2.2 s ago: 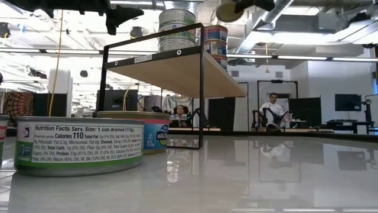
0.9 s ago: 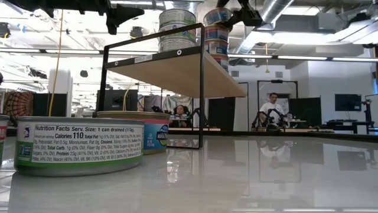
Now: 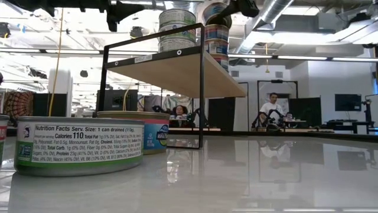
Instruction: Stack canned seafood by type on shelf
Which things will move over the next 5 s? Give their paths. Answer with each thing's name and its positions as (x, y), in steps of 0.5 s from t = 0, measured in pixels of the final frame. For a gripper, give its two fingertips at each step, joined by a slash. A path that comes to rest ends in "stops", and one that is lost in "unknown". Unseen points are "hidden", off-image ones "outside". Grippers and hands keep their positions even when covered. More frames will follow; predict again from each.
green and white tuna can: (80, 146) (80, 146) (80, 146) (80, 146) (80, 146) (80, 146) (80, 146) (91, 146) (151, 145) (273, 143) (323, 142)
robot's left gripper: (142, 6)/outside (142, 6)/outside (141, 5)/outside outside outside (31, 3)/outside outside outside outside outside outside
robot's right gripper: (218, 17)/outside (211, 15)/outside (207, 11)/outside outside (259, 21)/(259, 33) (228, 6)/(226, 36) outside/(145, 44) (46, 94)/(102, 106) (178, 143)/(191, 137) (324, 159)/(303, 135) (327, 93)/(313, 96)

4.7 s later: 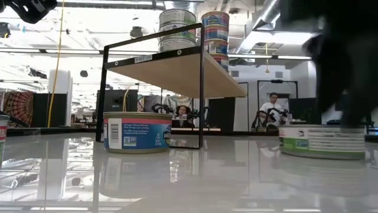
green and white tuna can: (322, 142) (323, 142) (323, 142) (323, 142) (309, 126) (292, 120) (286, 120) (299, 120) (310, 110) (258, 7) hidden
robot's right gripper: (340, 134)/(316, 118) (326, 106)/(315, 112) (318, 120)/(314, 122) (317, 130)/(315, 131) (319, 144)/(318, 144) (308, 116)/(308, 116) (310, 82)/(297, 90) (298, 115)/(288, 111) (306, 111)/(299, 108) (254, 10)/(252, 6) outside

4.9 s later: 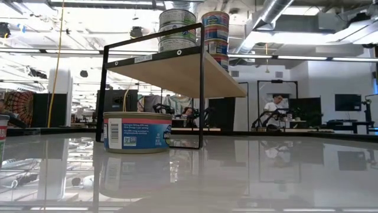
green and white tuna can: hidden (184, 2) (181, 4) (180, 4) (179, 5) (178, 5) (178, 7) (178, 9) (178, 9) hidden hidden
blue and pink seafood can: (137, 133) (137, 133) (137, 133) (137, 133) (137, 133) (137, 133) (137, 133) (137, 133) (137, 133) (137, 133) (151, 133)
robot's right gripper: outside (185, 0)/outside (184, 4)/outside (185, 3)/outside (182, 6)/outside (185, 7)/outside (189, 8)/outside outside outside/(142, 12) (117, 96)/(134, 87) (159, 126)/(168, 118)

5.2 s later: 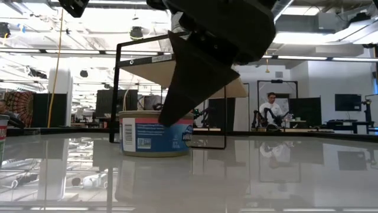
blue and pink seafood can: (156, 134) (185, 135) (294, 137) (319, 137) (319, 137) (322, 134) (334, 121) (335, 121) (337, 122) (339, 122) (330, 105)
robot's right gripper: (165, 126)/(172, 119) (202, 137)/(203, 127) (350, 126)/(334, 115) (347, 69)/(343, 69) (321, 110)/(324, 112) (325, 134)/(326, 134) (341, 120)/(343, 119) (348, 65)/(344, 73) (328, 95)/(336, 97) (338, 115)/(341, 110) (356, 111)/(350, 102)

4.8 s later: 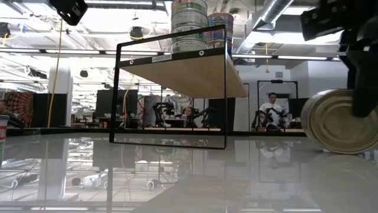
blue and pink seafood can: (341, 121) (315, 80) (283, 45) (254, 14) (237, 1) (221, 3) (221, 5) stops
robot's right gripper: (356, 117)/(350, 109) (324, 81)/(323, 68) (271, 44)/(276, 36) (262, 9)/(266, 2) outside (227, 3)/outside (225, 11)/outside (225, 12)/outside (227, 11)/outside (229, 11)/outside outside

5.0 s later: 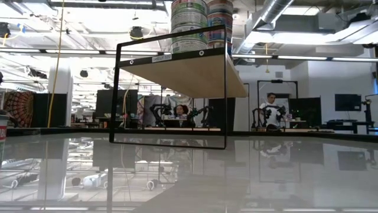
green and white tuna can: (1, 142) (1, 142) (1, 142) (1, 142) (1, 142) (3, 142) (13, 142) (17, 139) (21, 136) (26, 136) (23, 130)
robot's left gripper: outside outside outside (33, 28)/outside (6, 110)/outside outside (19, 121)/(2, 120) (45, 81)/(37, 81) outside outside outside
robot's right gripper: outside (247, 3)/(253, 1) (255, 23)/(263, 29) (248, 40)/(257, 44) (257, 25)/(264, 33) (260, 19)/(266, 29) (259, 17)/(266, 27) (258, 15)/(265, 26) (257, 23)/(264, 32) (251, 30)/(260, 37) (252, 26)/(260, 35)

